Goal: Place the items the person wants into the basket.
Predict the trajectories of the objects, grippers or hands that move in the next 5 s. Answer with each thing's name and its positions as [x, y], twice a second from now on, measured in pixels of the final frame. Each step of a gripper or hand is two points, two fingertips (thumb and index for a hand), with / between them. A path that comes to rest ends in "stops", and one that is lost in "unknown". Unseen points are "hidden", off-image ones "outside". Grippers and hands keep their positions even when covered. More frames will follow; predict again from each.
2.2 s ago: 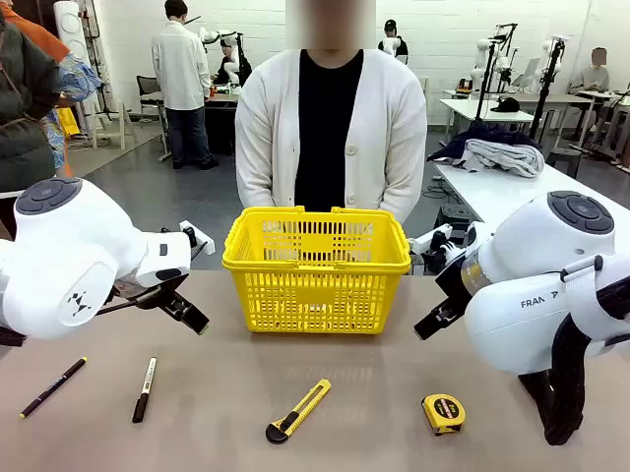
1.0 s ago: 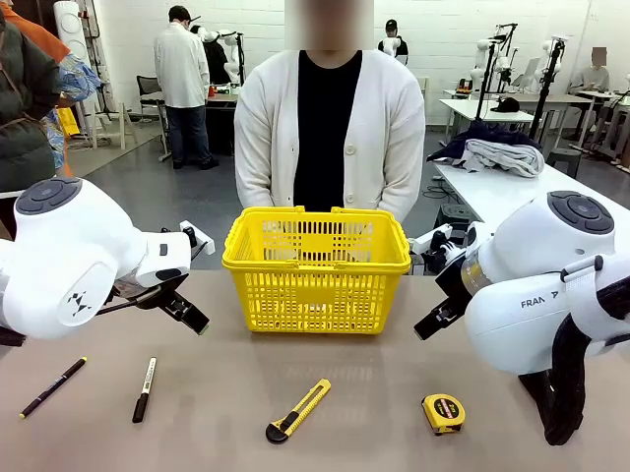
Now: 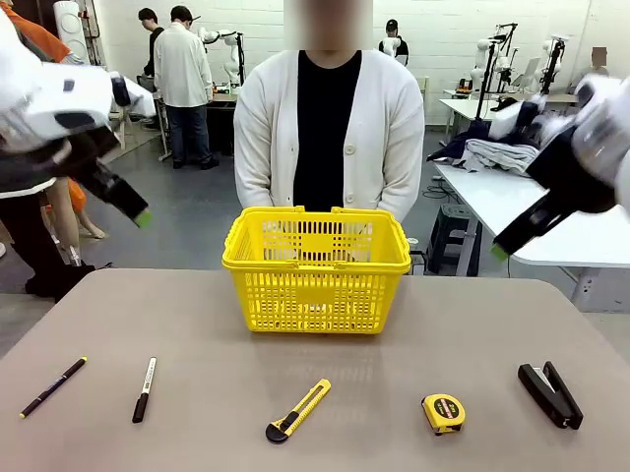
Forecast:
hand on the left: outside outside outside outside outside outside outside [116, 320]/[73, 356] [123, 316]/[79, 351] [134, 311]/[91, 343] [136, 311]/[93, 343]
robot's left gripper: [147, 227]/[110, 200] [143, 207]/[106, 181] [142, 204]/[118, 188] outside outside outside outside outside outside outside outside
robot's right gripper: [537, 230]/[495, 258] [548, 218]/[504, 246] [545, 237]/[515, 264] outside outside outside stops

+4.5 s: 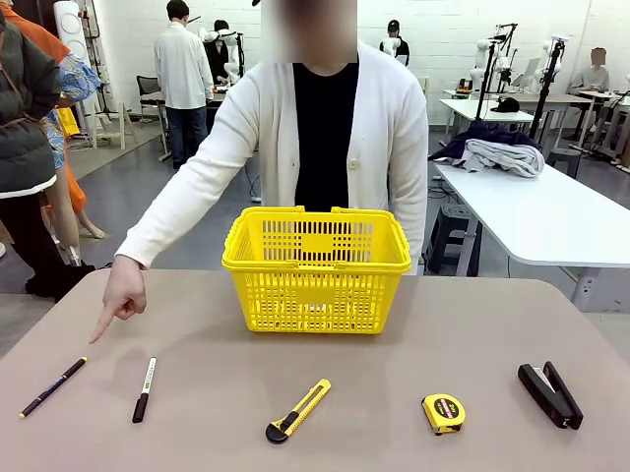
hand on the left: [134, 311]/[91, 343] [136, 311]/[93, 343] [137, 312]/[93, 343] [136, 312]/[92, 343] [136, 311]/[92, 342] [144, 305]/[101, 333] [156, 297]/[115, 322] outside outside outside outside
robot's left gripper: outside outside [31, 343]/[14, 314] [51, 366]/[36, 336] [52, 365]/[37, 335] [58, 365]/[41, 335] [70, 375]/[48, 348] [78, 392]/[54, 368] [79, 385]/[55, 361] [76, 381]/[55, 363] [68, 387]/[56, 375]

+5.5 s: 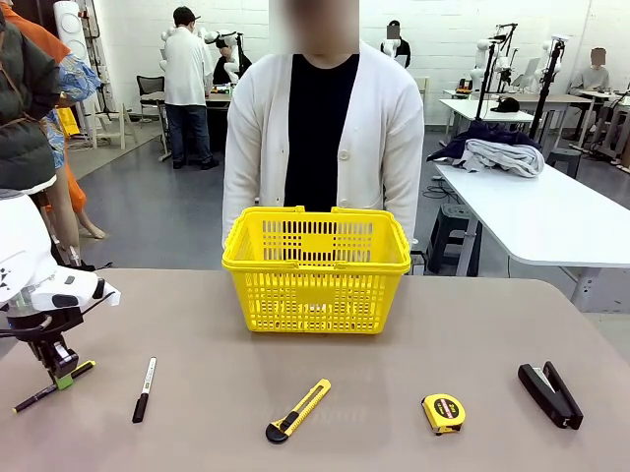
dark pen with yellow ends: [54, 386] [52, 380] [38, 334] [29, 266] [29, 251] [46, 234] [121, 212] [231, 203] [272, 225] [284, 243] [286, 247]
robot's left gripper: [64, 385]/[60, 381] [63, 385]/[60, 382] [46, 331]/[44, 328] [40, 259]/[39, 255] [37, 247]/[36, 243] [37, 248]/[36, 244] [147, 206]/[147, 202] [246, 202]/[247, 199] [281, 231]/[281, 229] [293, 247]/[293, 245] [292, 251]/[293, 248]

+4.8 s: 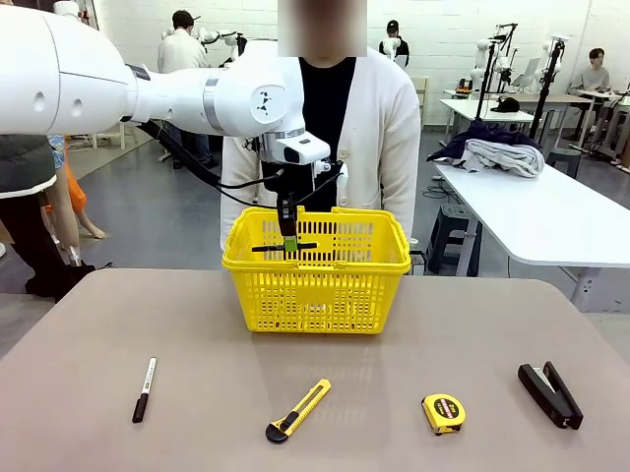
dark pen with yellow ends: [286, 247] [286, 247] [298, 255] [304, 271] [306, 287] [308, 302] stops
robot's left gripper: [292, 251]/[293, 249] [292, 250]/[293, 248] [303, 258]/[303, 255] [311, 274]/[311, 272] [315, 282]/[316, 265] [315, 283]/[317, 269] [313, 280]/[316, 263] [285, 230]/[289, 212] [187, 238]/[188, 213] [138, 280]/[140, 250] [139, 280]/[141, 250]

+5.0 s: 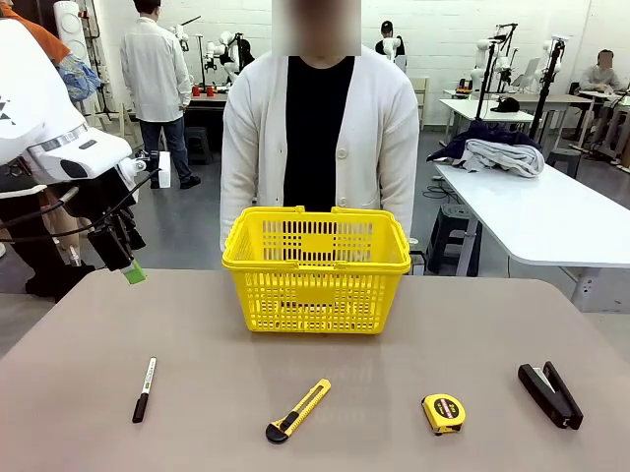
hand on the left: outside outside outside outside outside outside [206, 255]/[187, 277] [188, 319]/[157, 357] [194, 309]/[161, 345] stops
robot's left gripper: [139, 280]/[141, 250] [139, 280]/[141, 250] [139, 280]/[141, 250] [52, 235]/[64, 207] outside outside outside outside outside outside [41, 277]/[12, 253]

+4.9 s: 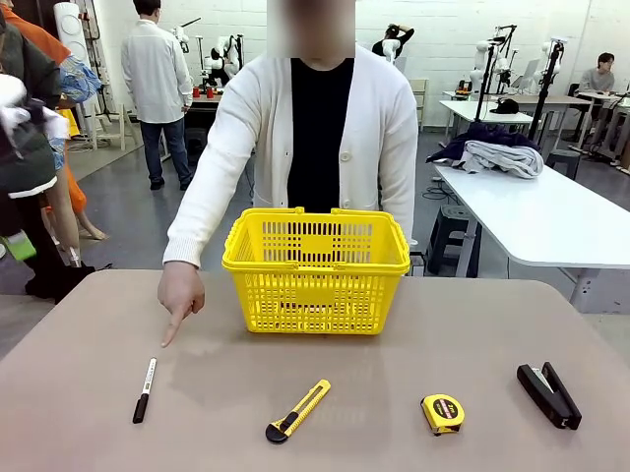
hand on the left: [195, 312]/[162, 346] [195, 313]/[162, 347] [195, 314]/[162, 349] [200, 303]/[173, 333] [207, 287]/[186, 312] [212, 278]/[194, 300] outside outside outside outside outside
robot's left gripper: [26, 260]/outside [107, 315]/[71, 294] [122, 329]/[82, 311] [122, 325]/[83, 306] [140, 374]/[87, 365] [174, 374]/[121, 371] [172, 386]/[119, 385] [171, 392]/[119, 393] [169, 391]/[126, 392] [152, 396]/[140, 397] [152, 393]/[144, 394]

